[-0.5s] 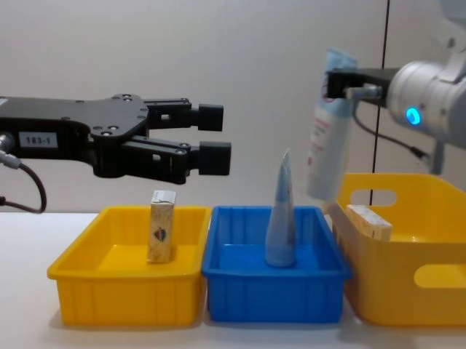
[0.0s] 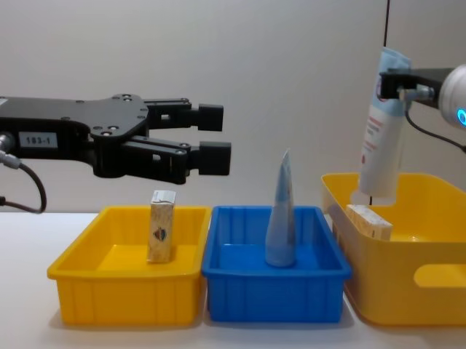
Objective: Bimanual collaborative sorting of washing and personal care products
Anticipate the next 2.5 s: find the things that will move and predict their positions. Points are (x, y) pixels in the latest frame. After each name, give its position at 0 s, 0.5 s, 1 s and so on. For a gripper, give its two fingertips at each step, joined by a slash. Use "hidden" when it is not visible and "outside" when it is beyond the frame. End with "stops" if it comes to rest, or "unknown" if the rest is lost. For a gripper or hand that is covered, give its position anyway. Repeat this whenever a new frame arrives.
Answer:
white and light blue tube with red text: (384, 123) (403, 158) (416, 191) (423, 214) (436, 225) (450, 236)
right gripper: (379, 86)/(383, 81) (393, 125)/(399, 118) (401, 159)/(408, 151) (406, 182)/(413, 174) (386, 149)/(416, 140) (366, 116)/(419, 107)

